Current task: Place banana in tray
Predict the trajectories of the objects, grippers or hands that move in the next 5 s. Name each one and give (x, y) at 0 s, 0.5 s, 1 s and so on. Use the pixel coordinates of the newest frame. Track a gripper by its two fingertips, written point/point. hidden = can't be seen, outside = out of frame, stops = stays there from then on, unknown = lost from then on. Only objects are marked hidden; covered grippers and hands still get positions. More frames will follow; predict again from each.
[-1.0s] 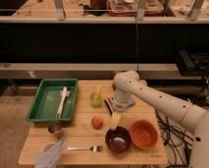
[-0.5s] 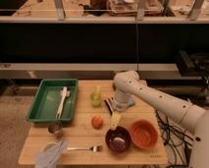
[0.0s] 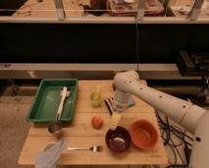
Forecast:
small yellow banana: (98, 93) (98, 93) (98, 93) (98, 93) (98, 93) (98, 93) (98, 93) (98, 93) (98, 93) (97, 92) (94, 87)
robot's right gripper: (112, 127)/(116, 112) (112, 127)/(116, 112) (112, 127)/(116, 112) (112, 121)/(116, 103) (110, 108)/(112, 87) (110, 107)/(111, 86) (102, 100)/(103, 82) (99, 97)/(100, 81) (96, 96)/(97, 83) (94, 92)/(95, 89) (93, 83)/(93, 82)

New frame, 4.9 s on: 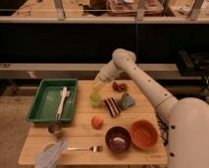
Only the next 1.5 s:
small yellow banana: (97, 89) (85, 80) (62, 87) (48, 92)
robot's right gripper: (94, 86)/(94, 85) (82, 75)/(82, 74) (59, 81)/(58, 78) (37, 99)/(33, 84)

